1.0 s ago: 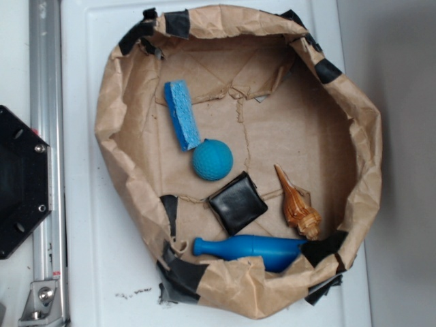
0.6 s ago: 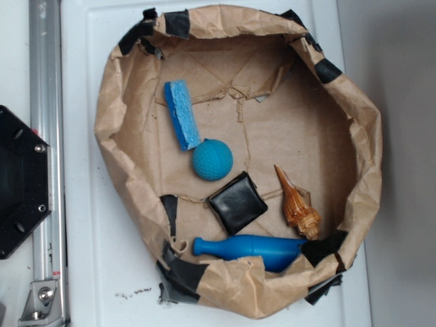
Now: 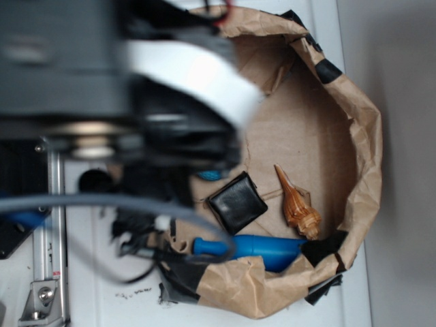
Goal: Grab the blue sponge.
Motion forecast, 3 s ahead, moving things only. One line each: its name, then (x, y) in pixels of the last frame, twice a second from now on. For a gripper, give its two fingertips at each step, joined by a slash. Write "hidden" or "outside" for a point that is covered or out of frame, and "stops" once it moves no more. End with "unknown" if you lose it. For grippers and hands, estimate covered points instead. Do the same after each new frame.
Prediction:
teal dimpled ball: (212, 160) (212, 160) (212, 160) (216, 154) (219, 151) (230, 136) (222, 128)
black robot gripper: (129, 172)/(187, 136) (168, 132)/(223, 101) (159, 127)/(211, 99) (161, 124)/(205, 101) (176, 119)/(195, 108) (172, 109)/(192, 98) (166, 102)/(186, 91)

